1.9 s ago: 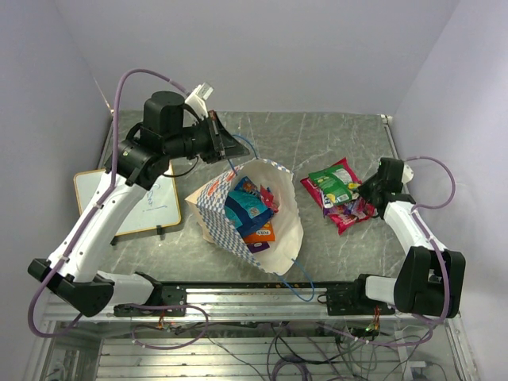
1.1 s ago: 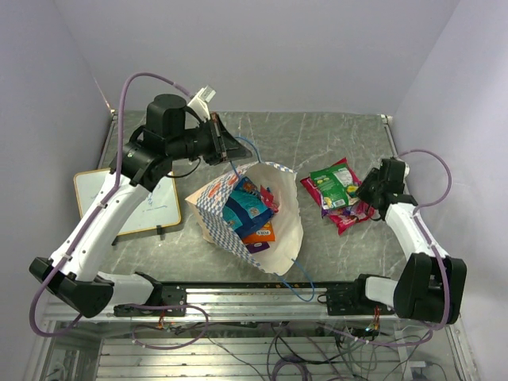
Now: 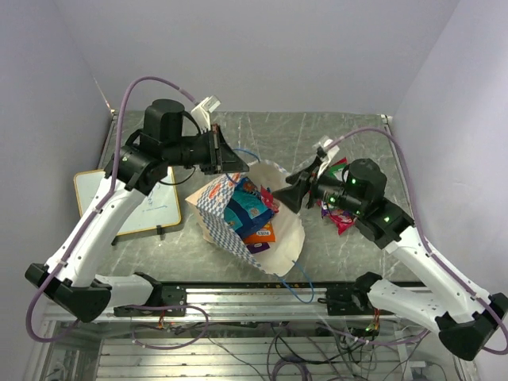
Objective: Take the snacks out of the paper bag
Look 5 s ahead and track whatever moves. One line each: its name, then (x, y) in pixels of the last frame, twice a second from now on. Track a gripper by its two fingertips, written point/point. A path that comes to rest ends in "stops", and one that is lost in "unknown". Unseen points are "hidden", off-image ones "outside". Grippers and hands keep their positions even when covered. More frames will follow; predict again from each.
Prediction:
blue checkered paper bag: (250, 215) (250, 216) (250, 216) (250, 217) (250, 216) (250, 219) (251, 221) (244, 206) (239, 202) stops
blue Slendy snack bag: (245, 210) (245, 210) (245, 210) (245, 210) (243, 209) (245, 207) (249, 203) (260, 187) (275, 175) (257, 192) (255, 189)
orange Fox's candy packet: (256, 227) (256, 227) (256, 227) hidden (256, 227) (261, 230) (269, 232) (263, 216) (256, 204) (256, 204) hidden
purple Fox's candy packet: (252, 240) (252, 240) (252, 240) hidden (252, 240) (260, 245) (271, 248) (271, 226) (266, 215) stops
robot's left gripper: (249, 168)/(249, 168) (241, 170)/(241, 170) (242, 166)/(242, 166) (245, 168)/(245, 168) (243, 170)/(243, 170) (242, 169)/(242, 169) (235, 162)/(235, 162) (215, 146)/(215, 146) (211, 148)/(211, 148) (210, 146)/(210, 146) (221, 153)/(221, 153)
robot's right gripper: (273, 191)/(286, 178) (258, 219)/(260, 199) (259, 236)/(256, 220) (253, 237)/(249, 220) (245, 233)/(244, 229) (252, 217)/(252, 216) (253, 197)/(254, 196) (254, 162)/(255, 161) (267, 142)/(268, 141) (260, 139)/(261, 138) (257, 188)/(258, 185)

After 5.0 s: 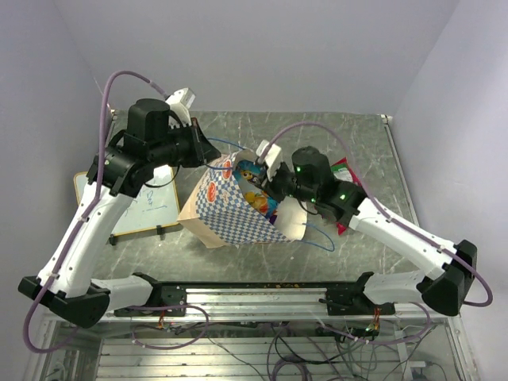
blue Slendy snack bag: (255, 189) (255, 189) (256, 190) (255, 191) (256, 190) (270, 183) (298, 163) (324, 140) (325, 153) (337, 172) (343, 182)
robot's left gripper: (220, 153)/(220, 153) (228, 152)/(228, 152) (233, 146)/(233, 146) (237, 147)/(237, 147) (231, 146)/(231, 146) (224, 142)/(224, 142) (216, 148)/(216, 148) (213, 151)/(213, 151) (213, 153)/(213, 153) (217, 155)/(217, 155) (222, 153)/(222, 153)
robot's right gripper: (255, 184)/(257, 181) (269, 198)/(281, 192) (272, 185)/(289, 187) (263, 184)/(274, 185) (264, 182)/(266, 181) (275, 174)/(277, 173) (314, 145)/(316, 144) (331, 119)/(334, 119) (334, 132)/(336, 133) (357, 164)/(358, 165) (364, 197)/(365, 198)

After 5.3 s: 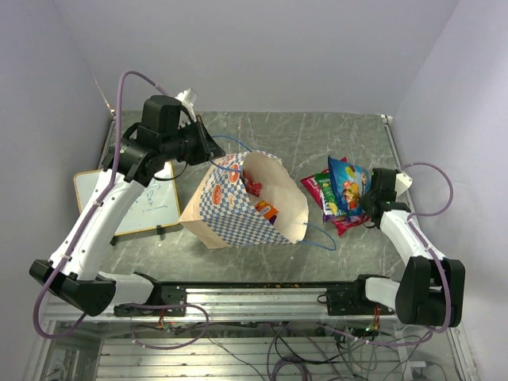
blue checkered paper bag: (244, 202) (244, 202) (244, 202) (244, 202) (239, 206) (229, 218) stops
orange Fox's candy packet: (260, 209) (260, 209) (260, 209) (260, 209) (257, 213) (237, 225) stops
purple Fox's candy packet: (266, 217) (266, 217) (266, 217) (266, 217) (261, 223) (235, 245) stops
robot's left gripper: (225, 153)/(225, 153) (226, 150)/(226, 150) (228, 151)/(228, 151) (230, 142)/(230, 142) (240, 146)/(240, 146) (231, 165)/(231, 165) (228, 174)/(228, 174) (223, 177)/(223, 177) (222, 177)/(222, 177) (217, 185)/(217, 185) (217, 182)/(217, 182)
robot's right gripper: (366, 203)/(368, 204) (366, 189)/(374, 195) (355, 159)/(379, 168) (286, 174)/(304, 173) (259, 205)/(274, 204) (262, 207)/(278, 205) (290, 177)/(308, 172) (286, 197)/(298, 179) (267, 237)/(270, 215) (244, 260)/(243, 239) (246, 242)/(245, 224)

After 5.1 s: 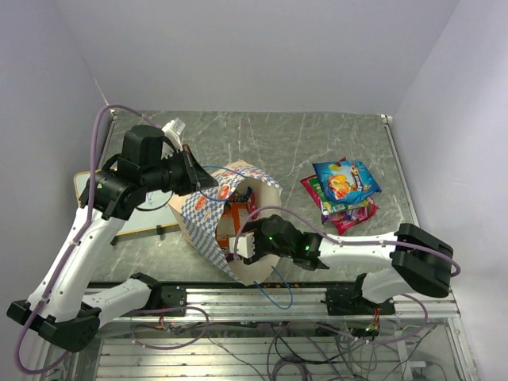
orange Fox's candy packet: (236, 225) (235, 225) (234, 223) (234, 218) (233, 215) (236, 217) (265, 190) (302, 143) (330, 140) (340, 157) (341, 171)
purple Fox's candy packet: (234, 245) (234, 245) (234, 244) (233, 239) (233, 236) stops
robot's left gripper: (217, 182)/(217, 182) (217, 183)/(217, 183) (219, 179)/(219, 179) (220, 180)/(220, 180) (220, 173)/(220, 173) (217, 163)/(217, 163) (221, 154)/(221, 154) (222, 154)/(222, 154) (218, 155)/(218, 155) stops
robot's right gripper: (245, 243)/(244, 225) (246, 247)/(245, 226) (242, 241)/(242, 222) (235, 226)/(237, 211) (236, 214)/(237, 211) (247, 218)/(248, 216) (277, 198)/(279, 195) (320, 156)/(323, 154) (325, 147)/(327, 146) (341, 160)/(343, 158) (343, 181)/(345, 180)

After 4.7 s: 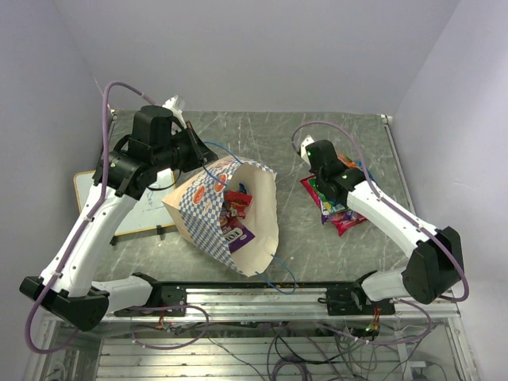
orange Fox's candy packet: (341, 168) (341, 174) (341, 179) stops
purple Fox's candy packet: (233, 233) (233, 233) (233, 233) (233, 235) (231, 237) (229, 238) (228, 236) (226, 234) (226, 231) (226, 221) (233, 216)
robot's left gripper: (217, 156)/(217, 156) (217, 161)/(217, 161) (220, 163)/(220, 163) (224, 177)/(224, 177) (218, 191)/(218, 191) (217, 194)/(217, 194) (212, 199)/(212, 199) (213, 199)/(213, 199) (216, 195)/(216, 195) (214, 192)/(214, 192) (216, 190)/(216, 190)
robot's right gripper: (343, 170)/(345, 168) (341, 187)/(342, 185) (320, 178)/(338, 165) (262, 228)/(266, 207) (237, 257)/(234, 237) (227, 254)/(227, 237) (235, 222)/(236, 219) (219, 241)/(223, 221) (209, 234)/(215, 217) (222, 221)/(223, 220) (239, 220)/(240, 219)

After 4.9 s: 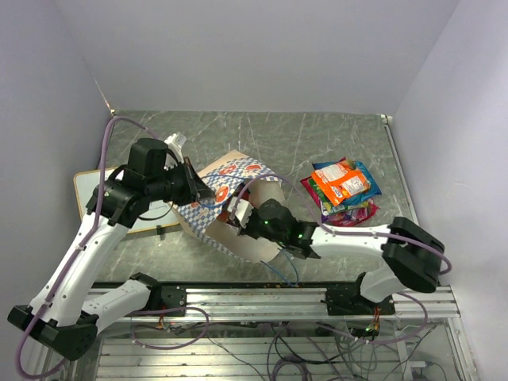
purple Fox's candy packet: (230, 214) (244, 221) (272, 200) (332, 164) (346, 168) (351, 176) (349, 178) stops
robot's left gripper: (214, 193)/(214, 193) (221, 185)/(221, 185) (228, 172)/(228, 172) (228, 171)/(228, 171) (225, 170)/(225, 170) (224, 172)/(224, 172) (226, 171)/(226, 171) (227, 170)/(227, 170) (233, 169)/(233, 169) (235, 176)/(235, 176) (233, 174)/(233, 174)
robot's right gripper: (236, 219)/(236, 218) (250, 224)/(250, 223) (279, 205)/(280, 204) (323, 167)/(324, 166) (334, 167)/(334, 166) (334, 174)/(335, 173) (336, 177)/(337, 176) (333, 180)/(342, 169) (278, 208)/(282, 187) (248, 241)/(245, 221) (232, 224)/(232, 206)

